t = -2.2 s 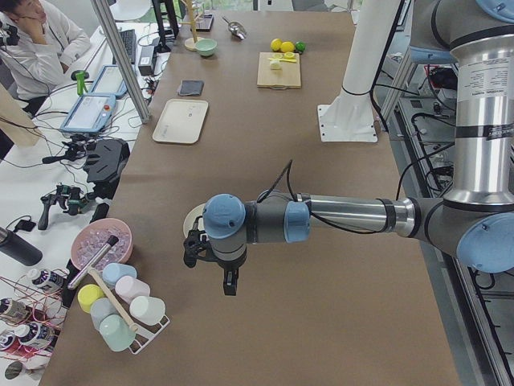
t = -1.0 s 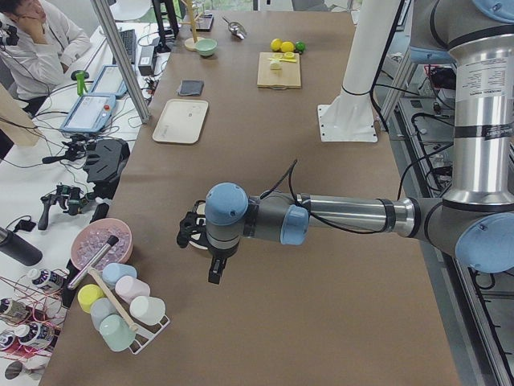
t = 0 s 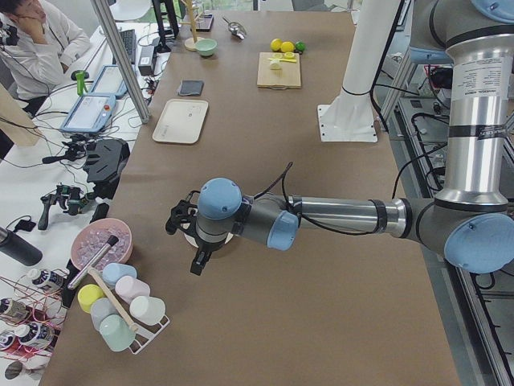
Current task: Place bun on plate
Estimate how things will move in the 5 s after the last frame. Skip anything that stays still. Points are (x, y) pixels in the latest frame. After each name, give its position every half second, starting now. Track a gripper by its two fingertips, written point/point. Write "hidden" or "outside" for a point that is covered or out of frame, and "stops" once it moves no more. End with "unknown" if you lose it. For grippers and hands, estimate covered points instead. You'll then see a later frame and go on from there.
round cream plate: (209, 226) (209, 226) (209, 226) (209, 226) (209, 226) (209, 226) (210, 226) (210, 223) (209, 217) (208, 211) (206, 199)
robot's left gripper: (199, 268)/(213, 241) (197, 264)/(211, 237) (206, 257)/(217, 232) (208, 256)/(216, 232) (207, 257)/(213, 234) (207, 260)/(212, 238) (207, 258)/(211, 238) (209, 252)/(211, 244) (209, 253)/(211, 245) (208, 244)/(208, 243) (202, 208)/(202, 207)
robot's right gripper: (265, 1)/outside (263, 1)/outside (261, 7)/(260, 2) (259, 22)/(259, 16) (258, 26)/(258, 20) stops

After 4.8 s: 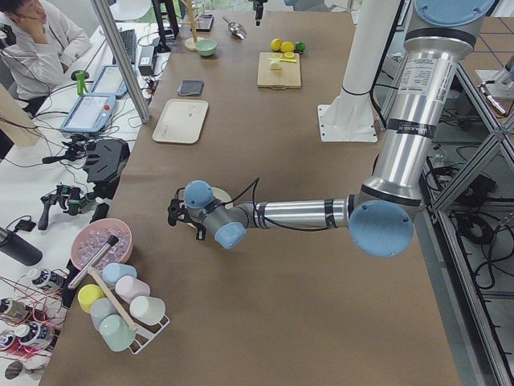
round cream plate: (207, 208) (205, 188) (219, 165) (235, 141) (250, 117) (253, 116) stops
robot's left gripper: (203, 230)/(204, 229) (209, 180)/(209, 179) (229, 143)/(229, 142) (246, 130)/(246, 129) (253, 130)/(253, 129) (254, 131)/(254, 124) (226, 139)/(229, 123) (206, 154)/(211, 136) (207, 159)/(212, 141) (207, 163)/(212, 145) (185, 186)/(195, 167)
robot's right gripper: (258, 26)/(257, 21) (258, 26)/(257, 21) (255, 26)/(255, 21) (252, 30)/(253, 25) (253, 38)/(254, 32) (256, 44)/(258, 38) (264, 52)/(266, 45) (272, 63)/(274, 55) (277, 70)/(277, 61) (277, 69)/(277, 66) (273, 71)/(273, 70)

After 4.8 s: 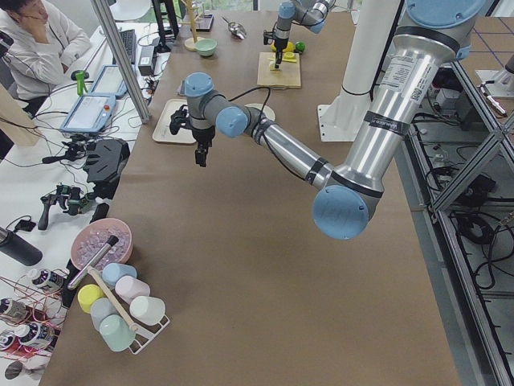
pale yellow bun: (275, 64) (266, 80) (258, 96) (255, 105) (257, 108) (259, 110) stops
robot's left gripper: (200, 169)/(207, 150) (168, 216)/(182, 195) (167, 260)/(184, 235) (171, 264)/(187, 239) (172, 265)/(187, 239) (181, 274)/(194, 248) (204, 279)/(211, 250) (210, 275)/(213, 246) stops
robot's right gripper: (276, 69)/(276, 67) (269, 76)/(269, 75) (261, 92)/(261, 91) (256, 114)/(259, 108) (255, 115)/(260, 105) (244, 106)/(249, 96) (228, 77)/(233, 68) (226, 43)/(229, 34) (239, 21)/(239, 12) (261, 11)/(261, 4) (265, 11)/(265, 3)

